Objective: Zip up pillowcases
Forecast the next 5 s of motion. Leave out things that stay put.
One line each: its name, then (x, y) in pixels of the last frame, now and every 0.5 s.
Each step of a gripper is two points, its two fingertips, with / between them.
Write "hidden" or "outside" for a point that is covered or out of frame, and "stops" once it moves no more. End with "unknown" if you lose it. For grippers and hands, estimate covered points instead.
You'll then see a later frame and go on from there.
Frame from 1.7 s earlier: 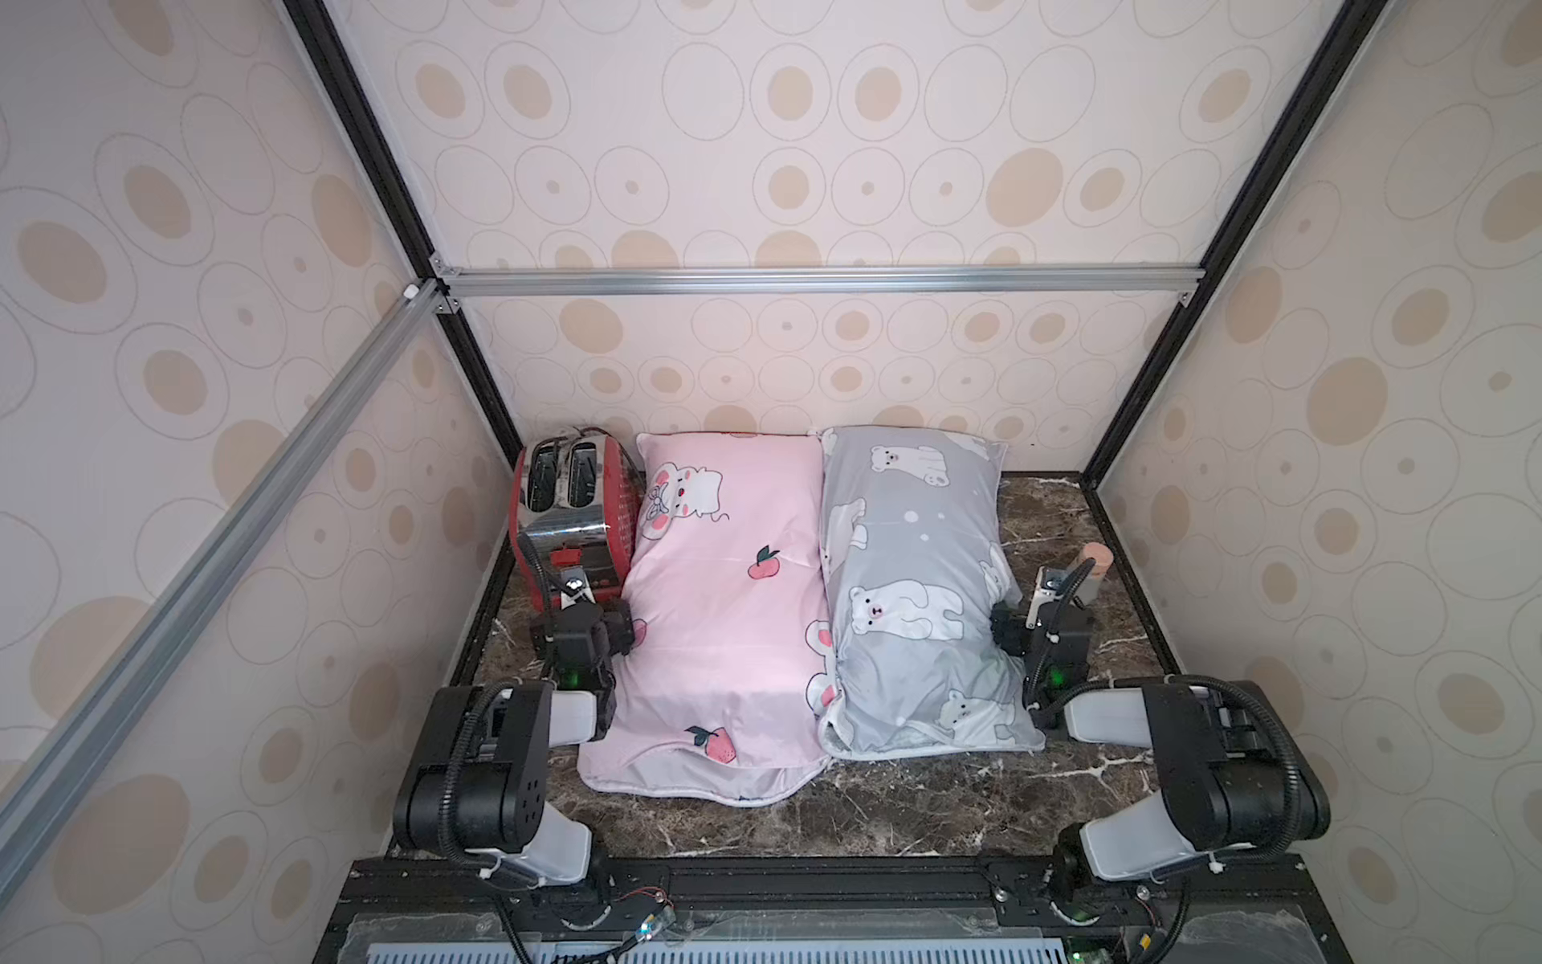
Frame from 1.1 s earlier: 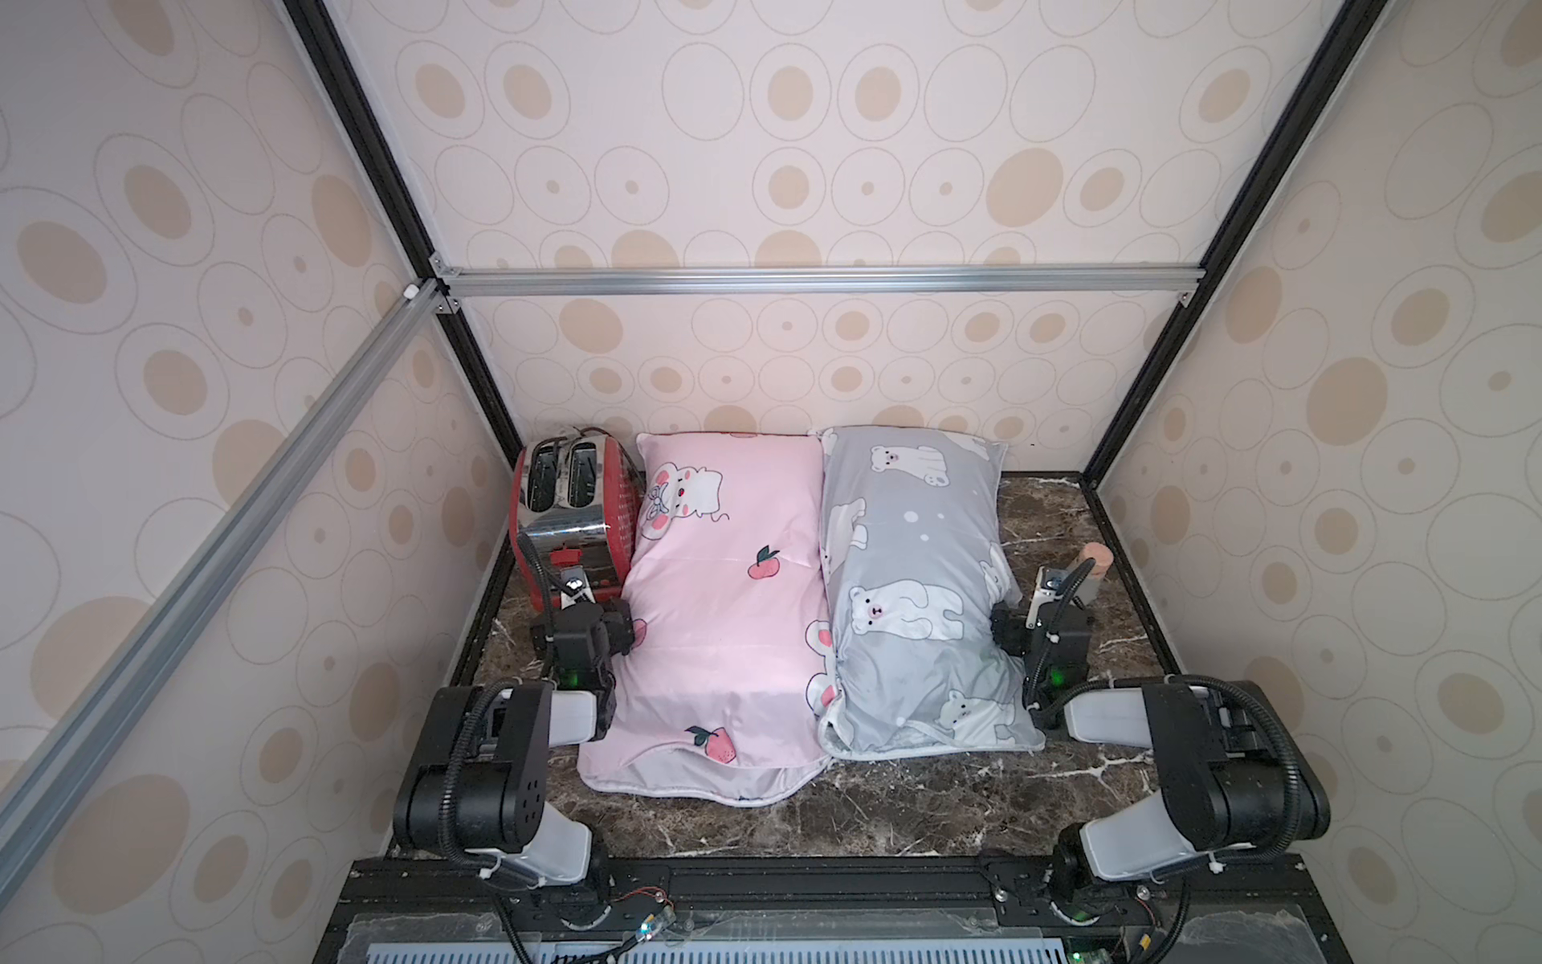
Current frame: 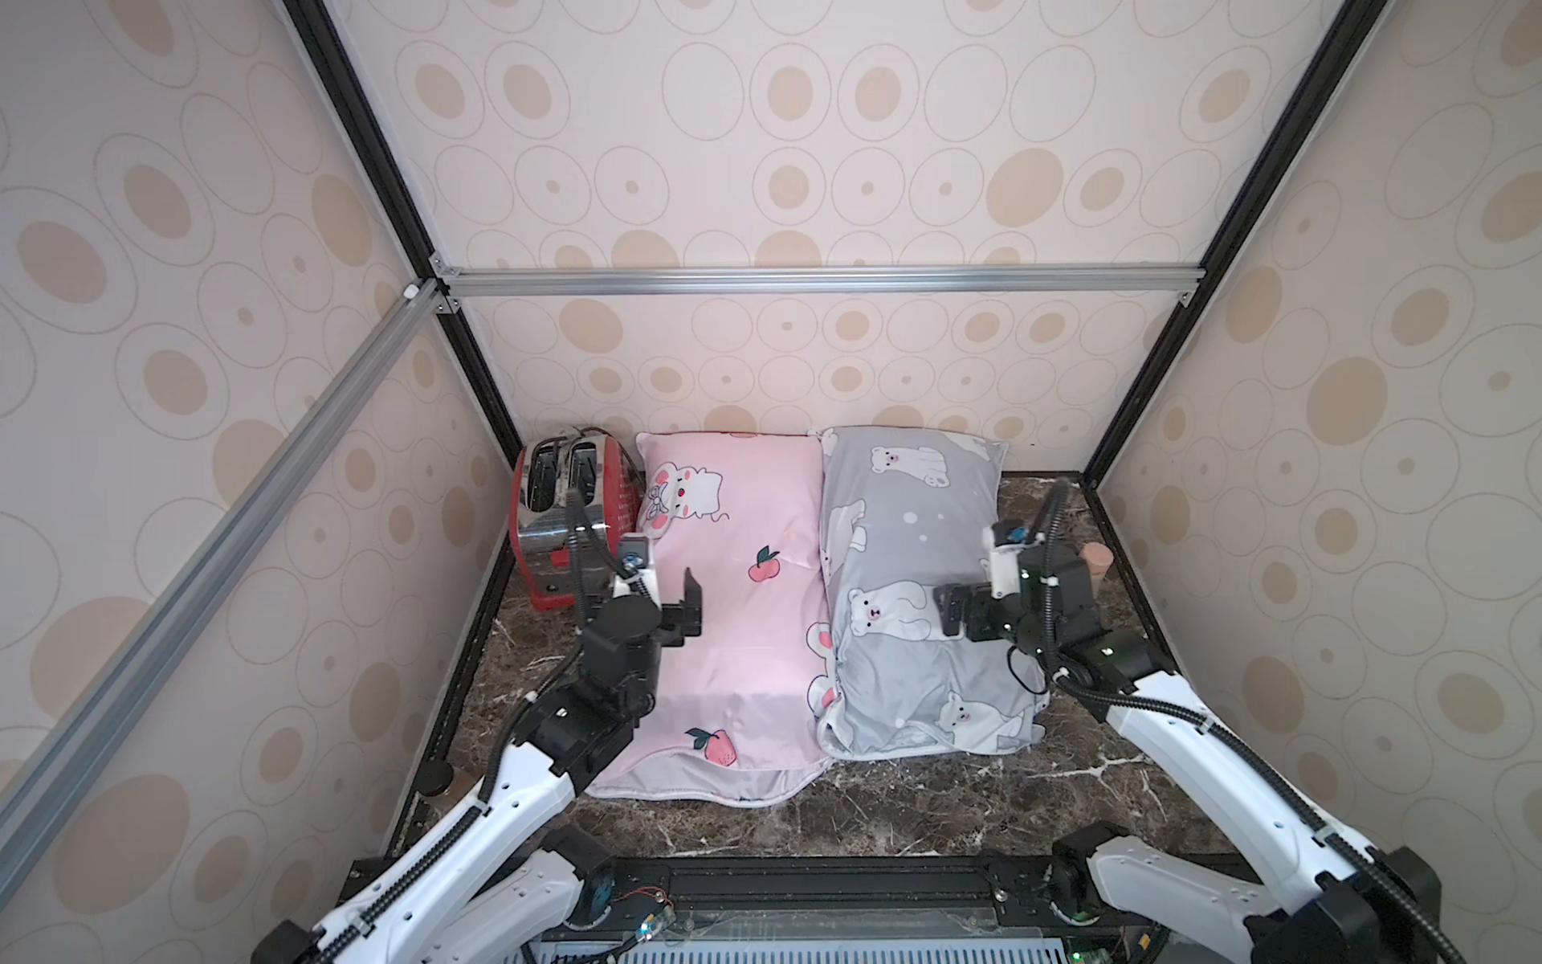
grey pillow with bear pillowcase: (923, 595) (944, 599) (965, 602) stops
left gripper: (689, 569)/(641, 574) (716, 600)/(686, 610) (743, 632)/(732, 646) (740, 633)/(730, 648) (741, 629)/(731, 646) (742, 624)/(732, 643) (734, 665)/(724, 692) (758, 719)/(744, 741) (767, 723)/(755, 742) stops
right gripper: (944, 627)/(937, 593) (924, 671)/(915, 638) (903, 715)/(893, 684) (810, 718)/(811, 700) (803, 719)/(804, 707) (795, 721)/(798, 713) (798, 721)/(800, 715) stops

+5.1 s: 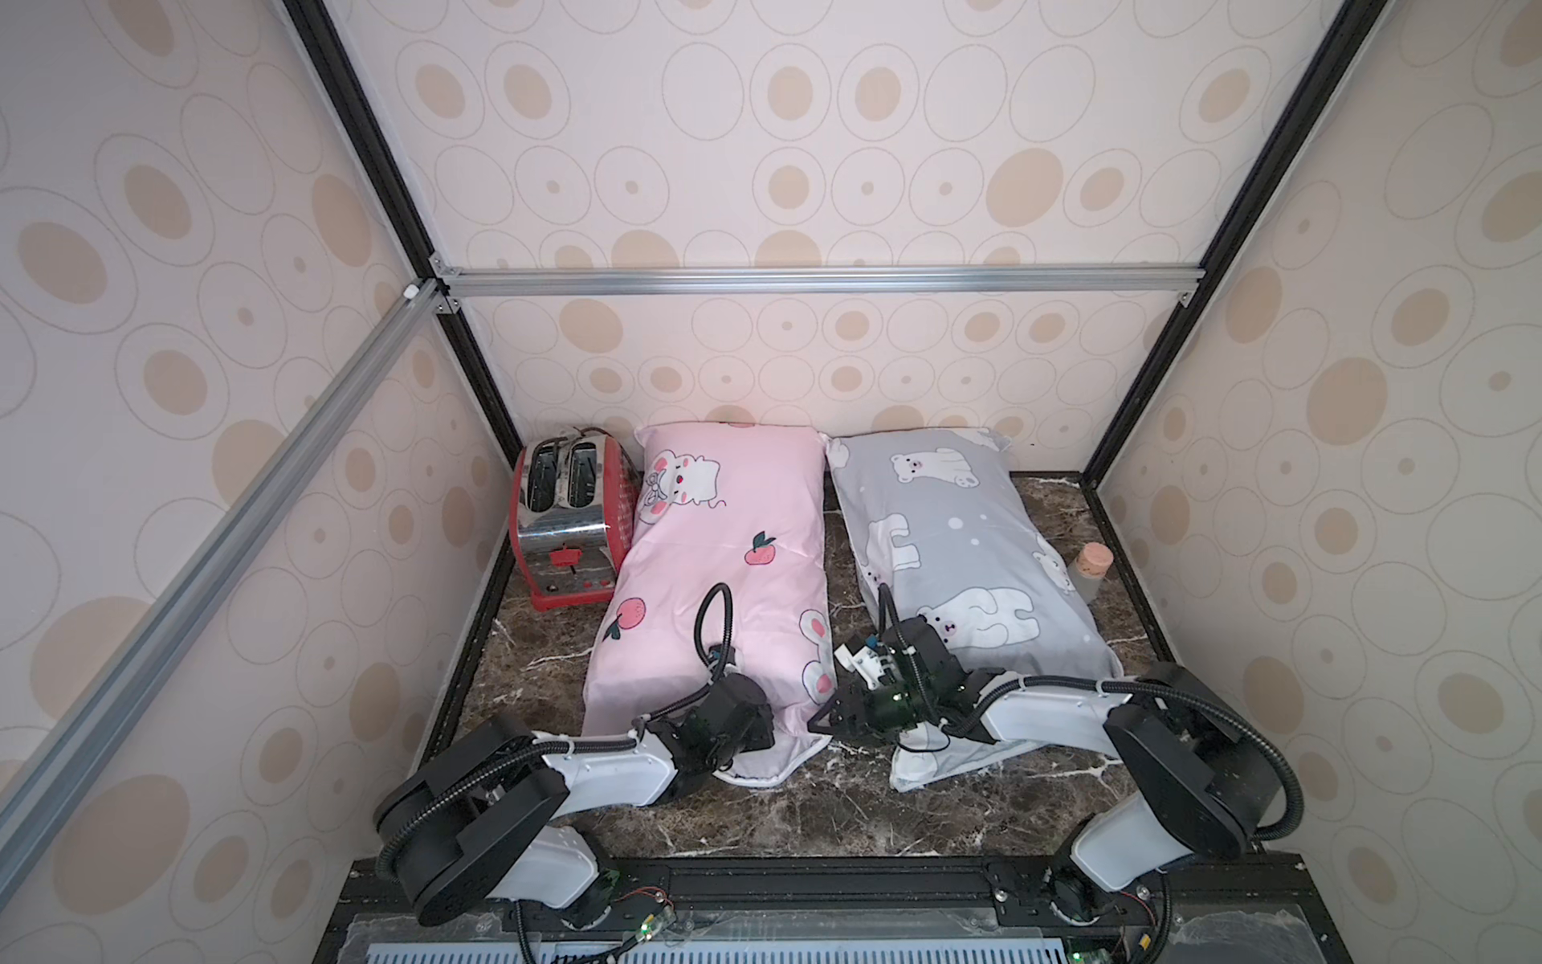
right gripper: (807, 728)/(810, 721) (833, 729)/(830, 715) (859, 730)/(850, 709) (850, 728)/(843, 709) (822, 725)/(823, 713) (814, 721)/(817, 713) (847, 723)/(846, 707) (879, 726)/(874, 700) (886, 723)/(880, 697) (855, 713)/(851, 698) (837, 708)/(835, 701)

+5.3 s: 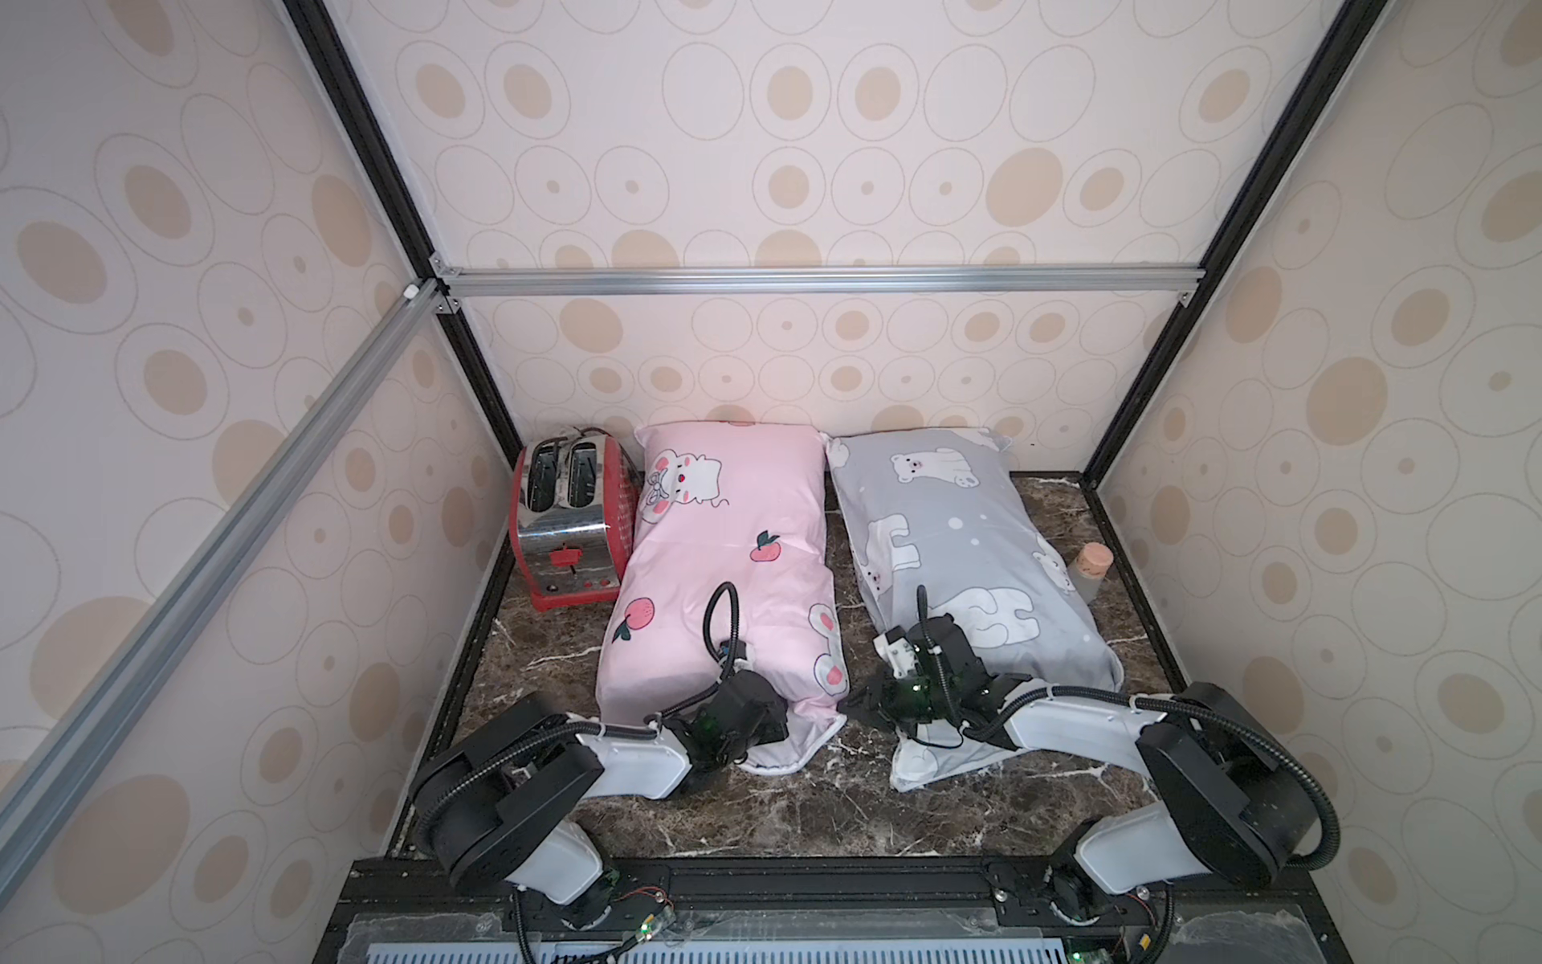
left gripper: (785, 718)/(773, 737) (766, 682)/(757, 716) (826, 711)/(817, 725) (842, 715)/(837, 723) (846, 716)/(841, 723) (846, 716)/(841, 723) (841, 718)/(837, 723) (838, 721)/(833, 726) (799, 736)/(795, 743) (729, 751)/(724, 756) (684, 757)/(679, 762)
right gripper: (838, 711)/(836, 704) (841, 713)/(841, 706) (841, 709)/(841, 701) (843, 709)/(841, 701) (840, 706)/(838, 699) (839, 706)/(836, 699) (842, 709)/(840, 702) (851, 710)/(849, 703) (866, 703)/(864, 696) (876, 683)/(873, 676) (900, 649)/(898, 642)

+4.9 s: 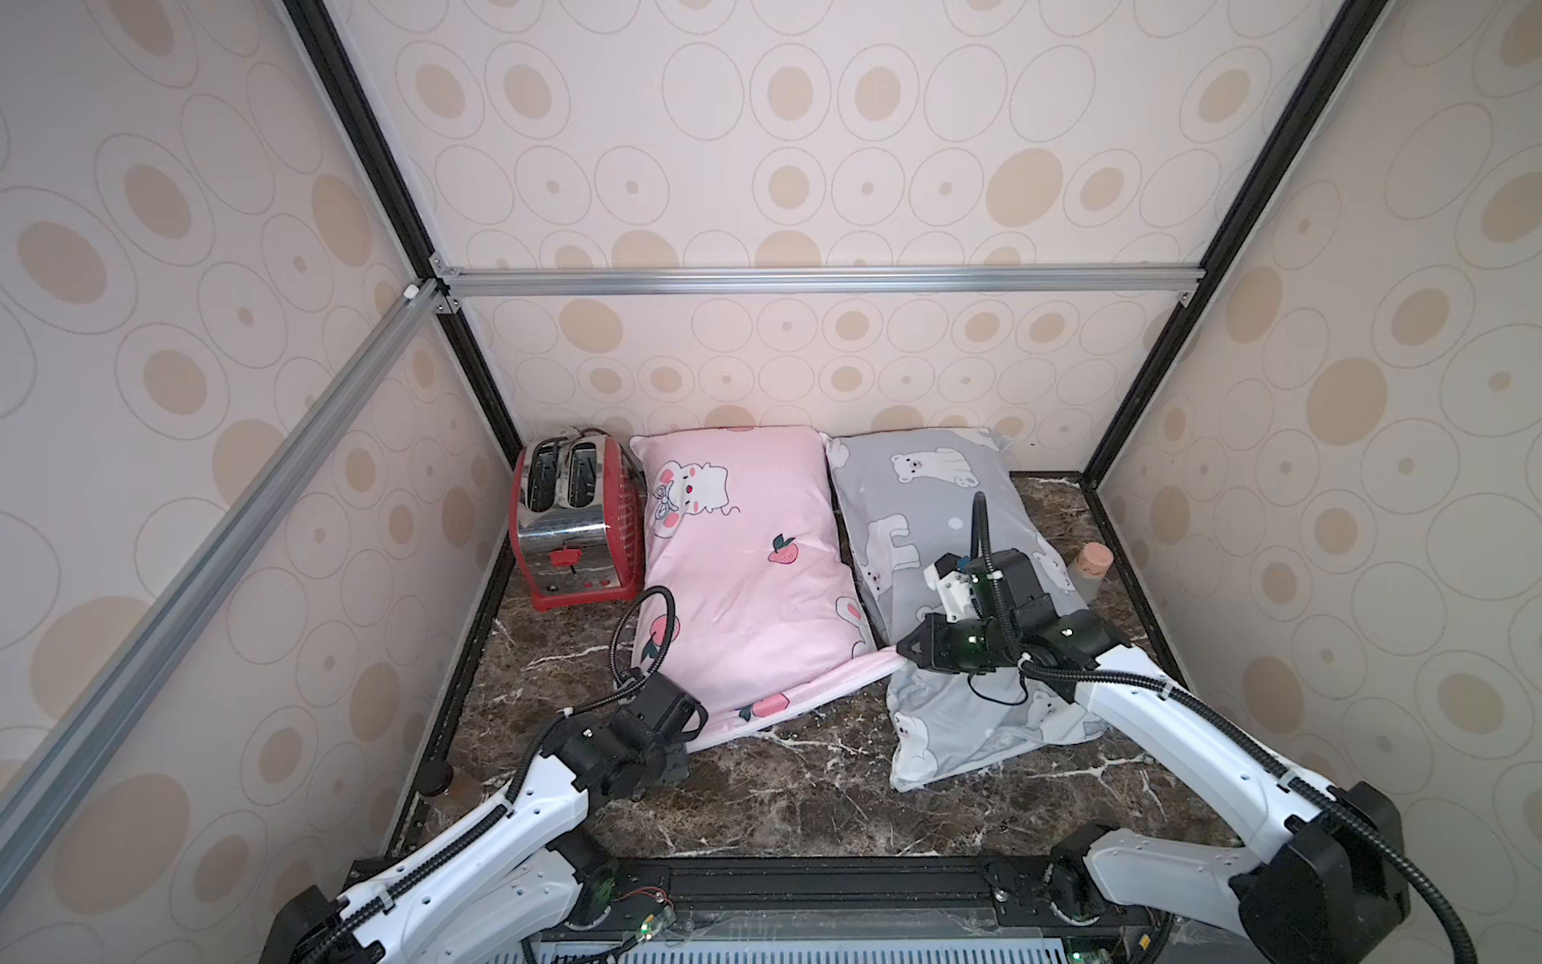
pink pillow with strawberry pillowcase: (749, 588) (754, 590) (764, 602) (723, 592) stops
grey pillow with bear pillowcase: (966, 602) (966, 602) (966, 602) (943, 600) (922, 597) (920, 593) stops
left gripper: (684, 757)/(679, 762) (684, 759)/(679, 764) (887, 658)/(858, 692) (833, 649)/(813, 675) (890, 614)/(866, 644) (908, 611)/(896, 630) (883, 593)/(876, 605) (868, 584)/(863, 593) stops
right gripper: (899, 651)/(896, 643) (906, 641)/(903, 634) (976, 663)/(976, 617) (912, 678)/(912, 636) (929, 696)/(922, 656) (980, 703)/(977, 666) (951, 695)/(943, 672) (963, 670)/(958, 657) (949, 689)/(947, 677) (971, 733)/(968, 721) (981, 735)/(981, 723)

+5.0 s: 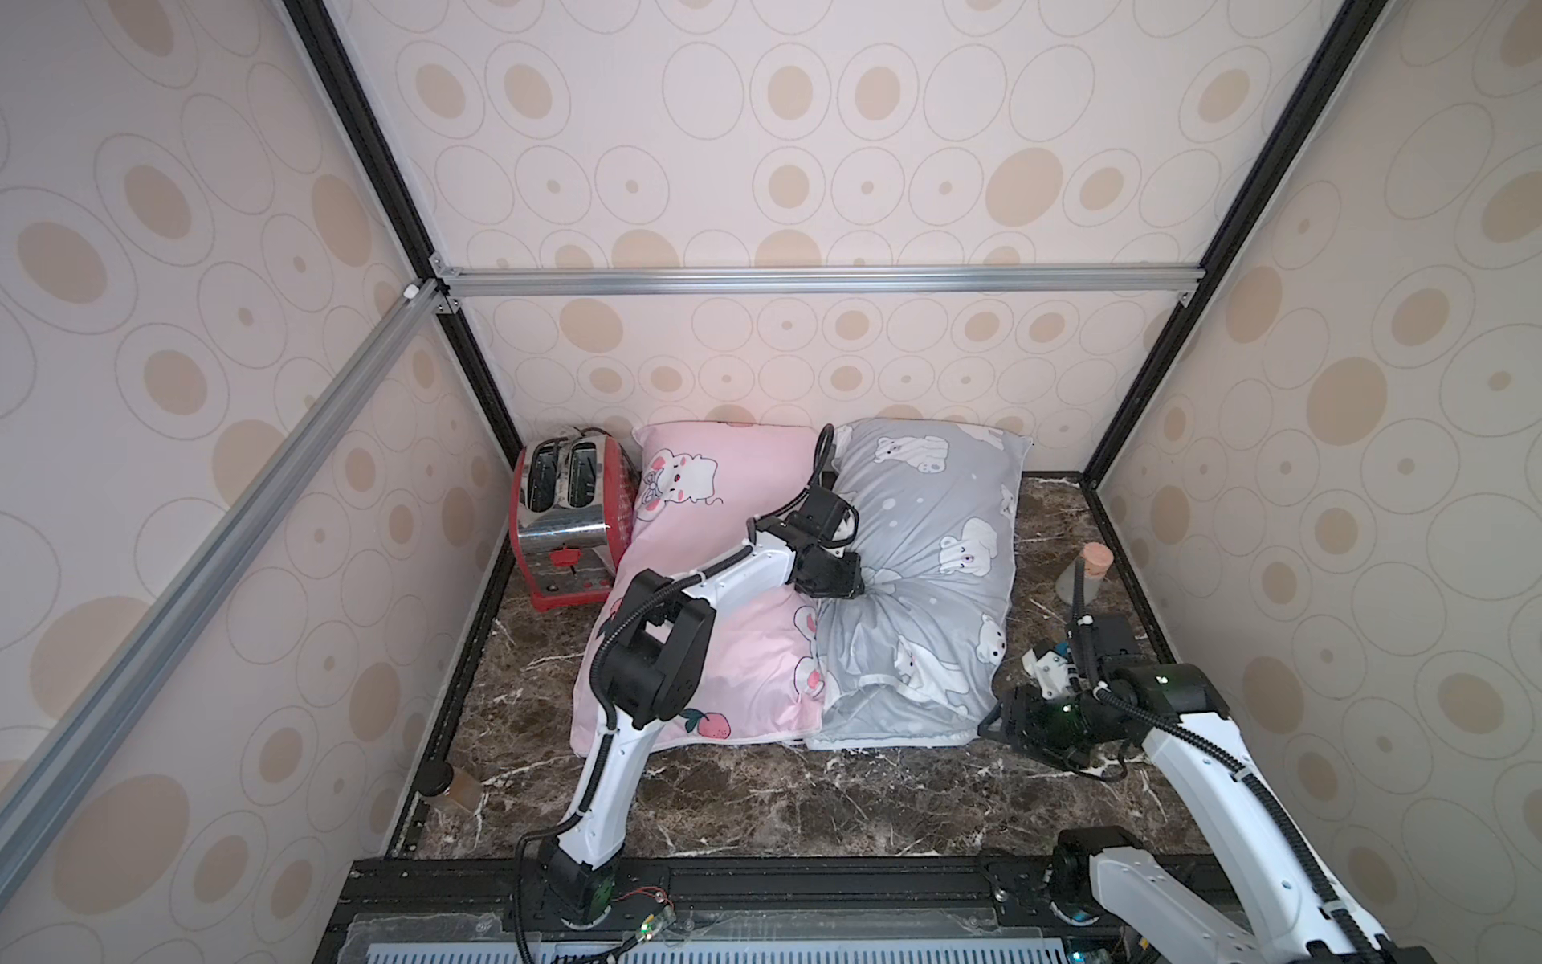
left gripper: (863, 578)/(858, 588) (863, 578)/(858, 588) (863, 571)/(860, 593) (838, 537)/(834, 567) (916, 680)/(908, 689) (961, 665)/(957, 675) (971, 680)/(966, 687) stops
right gripper: (981, 735)/(981, 723) (985, 721)/(985, 712) (998, 728)/(995, 718) (989, 720)/(989, 712) (976, 713)/(976, 706) (985, 701)/(983, 696) stops

